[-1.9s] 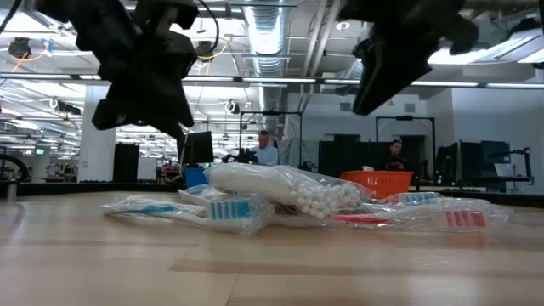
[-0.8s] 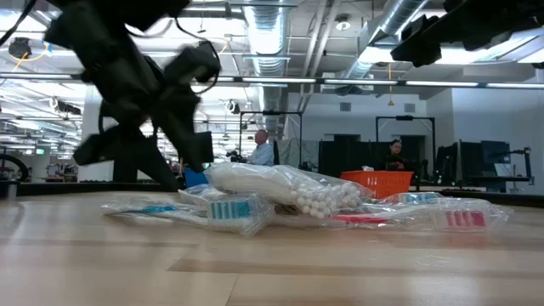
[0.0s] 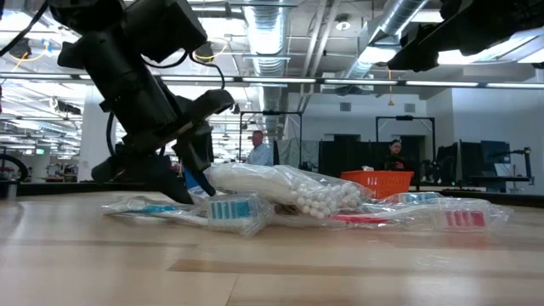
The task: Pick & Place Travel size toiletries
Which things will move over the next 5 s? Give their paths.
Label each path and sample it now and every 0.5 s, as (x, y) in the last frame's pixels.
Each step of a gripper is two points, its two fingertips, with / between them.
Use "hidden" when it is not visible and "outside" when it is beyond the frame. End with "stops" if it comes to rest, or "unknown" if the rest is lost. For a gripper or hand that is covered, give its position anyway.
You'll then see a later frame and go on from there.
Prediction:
clear plastic vanity pack: (228, 198) (234, 189) (238, 134) (251, 110) (288, 78) (285, 59) (303, 54) (324, 45) (324, 25) (313, 7) hidden
robot's left gripper: (193, 205)/(212, 195) (211, 186)/(211, 186) (226, 73)/(226, 73) (232, 67)/(232, 67) (258, 25)/(258, 25) (261, 6)/(261, 6) (283, 10)/(283, 10) (288, 19)/(288, 19) outside outside outside
robot's right gripper: (419, 49)/(390, 65) (420, 54)/(390, 70) (400, 42)/(368, 65) (380, 37)/(344, 69) (365, 45)/(327, 77) (358, 15)/(318, 51) (358, 12)/(318, 49) (361, 32)/(329, 59) (344, 40)/(339, 45) outside outside

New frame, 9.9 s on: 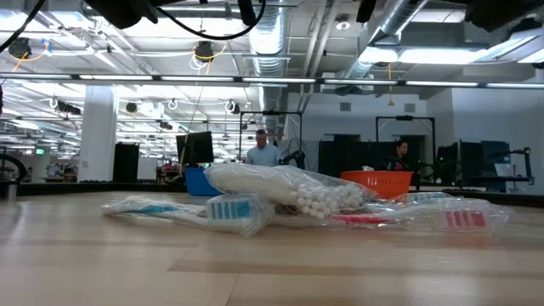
clear plastic vanity pack: hidden hidden hidden hidden hidden hidden hidden (303, 20) (308, 85) (309, 130) (309, 150)
robot's right gripper: outside outside outside outside outside outside outside outside (315, 96)/(315, 96) (319, 111)/(319, 111) (312, 134)/(312, 134)

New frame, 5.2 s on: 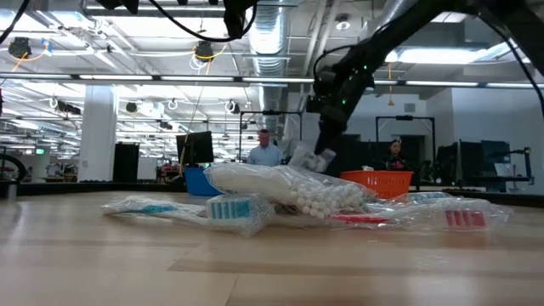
clear plastic vanity pack: (309, 158) (307, 144) (314, 150) (315, 155) (316, 162) (318, 168) (316, 167) stops
robot's right gripper: (315, 153)/(315, 153) (316, 131)/(316, 131) (321, 138)/(321, 138) (323, 139)/(323, 139) (319, 158)/(319, 158) (320, 163)/(320, 163) (317, 156)/(317, 156) stops

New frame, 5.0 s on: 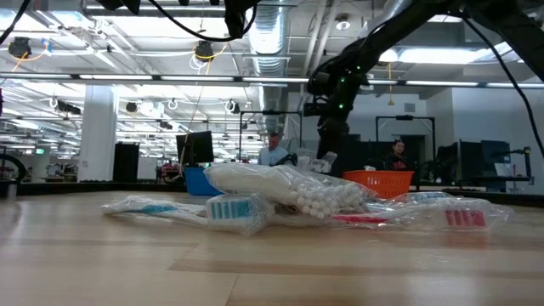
robot's right gripper: (318, 158)/(318, 158) (321, 173)/(321, 173) (319, 172)/(318, 171) (309, 154)/(309, 152) (316, 143)/(315, 143) (316, 121)/(315, 125) (321, 50)/(315, 62) (421, 25)/(409, 37) (462, 142)/(452, 147) (406, 152)/(403, 151) (377, 202)/(376, 201)

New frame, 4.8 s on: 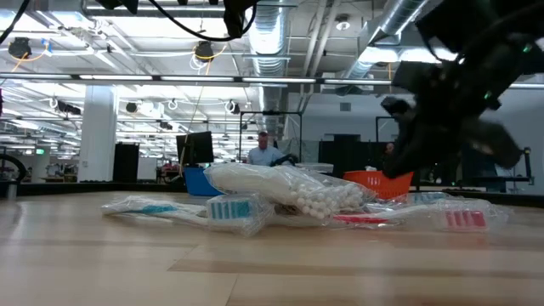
wrapped black comb: hidden hidden hidden hidden hidden (303, 124) (306, 61) (287, 58) (262, 77) (273, 103) (279, 139)
robot's right gripper: (385, 178)/(384, 178) (363, 197)/(360, 193) (357, 201)/(349, 187) (344, 208)/(340, 196) (343, 203)/(342, 202) (338, 167)/(338, 167) (326, 84)/(326, 84) (300, 73)/(300, 73) (278, 96)/(278, 96) (297, 107)/(297, 107) (296, 145)/(296, 145)

